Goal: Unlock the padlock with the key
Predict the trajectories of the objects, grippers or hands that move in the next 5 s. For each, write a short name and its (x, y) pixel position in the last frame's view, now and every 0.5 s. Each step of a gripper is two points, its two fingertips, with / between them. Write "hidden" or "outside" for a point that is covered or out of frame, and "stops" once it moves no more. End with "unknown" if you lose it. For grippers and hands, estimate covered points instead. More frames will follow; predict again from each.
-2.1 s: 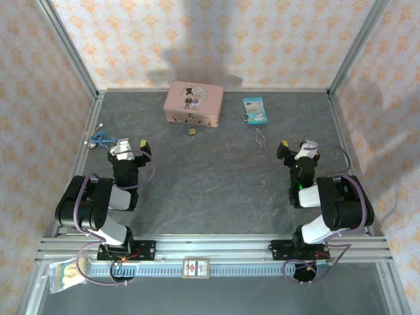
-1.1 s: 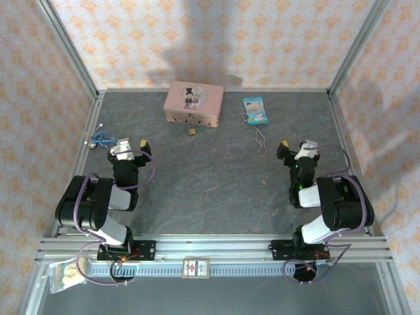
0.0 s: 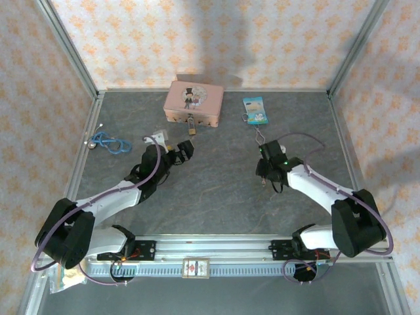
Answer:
small metal key: (264, 182) hidden hidden hidden hidden hidden hidden hidden (209, 157) (209, 156) hidden
robot's left gripper: (170, 147)/(188, 141) (174, 151)/(191, 145) (173, 150)/(190, 144) (189, 152)/(199, 144) (206, 156)/(211, 151) (214, 159)/(218, 154) (217, 156)/(217, 156) (207, 146)/(207, 146) stops
robot's right gripper: (262, 169)/(272, 171) (263, 182)/(270, 184) (265, 181)/(265, 181) (237, 164)/(237, 164) (223, 167)/(223, 167) (220, 166)/(220, 166) (219, 165)/(219, 165) (222, 155)/(226, 153) (216, 154)/(218, 153) (209, 156)/(210, 155) (209, 155)/(209, 155)

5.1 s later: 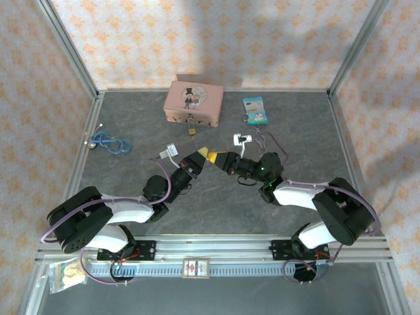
small metal key: hidden (193, 138) (199, 147) (205, 155) (206, 157) (207, 157) stops
robot's left gripper: (207, 149)/(207, 149) (190, 144)/(193, 142) (201, 151)/(204, 151) (203, 150)/(205, 151) (203, 151)/(206, 152) stops

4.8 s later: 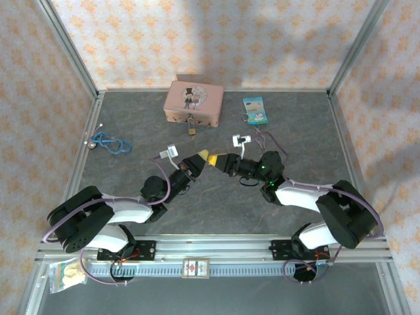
pink tin box: (194, 104) (194, 104) (194, 104) (194, 104) (194, 104) (193, 104) (191, 112) (188, 121) (188, 121) (188, 122) (191, 124)
brass padlock: (192, 128) hidden hidden hidden hidden hidden hidden (190, 144) (191, 145) (193, 145) (195, 147)
small metal key: (208, 156) (212, 155) (216, 155) (220, 155) (221, 155) (221, 156) (220, 159) (220, 163) stops
robot's left gripper: (207, 151)/(207, 151) (198, 147)/(201, 146) (185, 130)/(196, 126) (188, 133)/(199, 130) (186, 126)/(196, 125) (191, 127)/(194, 126) (189, 135)/(192, 133) (191, 149)/(194, 147) (188, 148)/(194, 145) (192, 145)/(194, 144) (196, 149)/(197, 148)
robot's right gripper: (209, 158)/(209, 158) (209, 160)/(209, 160) (219, 154)/(219, 154) (224, 158)/(224, 158) (225, 157)/(225, 157) (225, 157)/(225, 157) (223, 161)/(223, 161) (223, 164)/(223, 164) (223, 164)/(223, 164) (223, 165)/(223, 165) (223, 169)/(223, 169)

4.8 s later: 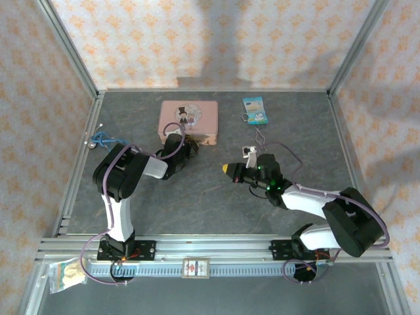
pink tin box: (188, 122) (194, 127) (199, 133) (201, 135) (201, 136) (201, 137) stops
brass padlock: (194, 146) (198, 150) (203, 154) (204, 158) (204, 158) (205, 159) (205, 159) stops
small metal key: (222, 165) (216, 165) (211, 165) (210, 165) (210, 166) stops
robot's left gripper: (194, 145)/(196, 144) (199, 150)/(199, 149) (204, 150)/(204, 149) (206, 155)/(206, 154) stops
robot's right gripper: (225, 167)/(225, 167) (218, 170)/(218, 170) (214, 168)/(214, 168) stops

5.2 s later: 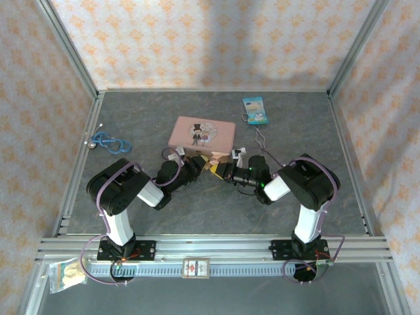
robot's right gripper: (212, 169)/(212, 169) (211, 167)/(211, 167) (212, 165)/(212, 165) (214, 164)/(215, 167) (219, 159)/(224, 161) (214, 172)/(221, 170) (213, 173)/(220, 170) (213, 172)/(216, 171) (213, 174)/(213, 173) (213, 174)/(213, 174) (217, 161)/(222, 160)

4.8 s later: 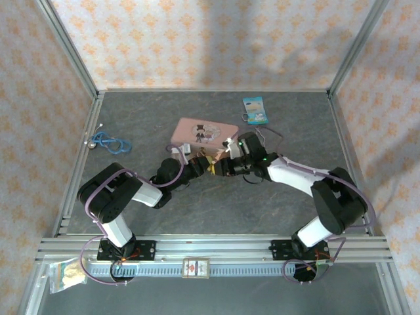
robot's left gripper: (211, 159)/(211, 158) (208, 165)/(209, 165) (202, 169)/(209, 164) (181, 157)/(188, 150) (168, 156)/(175, 148) (166, 158)/(173, 150) (165, 158)/(173, 149) (165, 157)/(172, 148) (161, 155)/(169, 147) (170, 143)/(179, 137) (182, 147)/(188, 143)
robot's right gripper: (213, 170)/(217, 169) (221, 162)/(227, 161) (219, 163)/(226, 163) (205, 168)/(213, 166) (193, 175)/(205, 172) (198, 176)/(207, 172) (201, 176)/(209, 172) (206, 173)/(207, 172) (208, 171)/(209, 170) (208, 171)/(208, 170) (202, 166)/(203, 165)

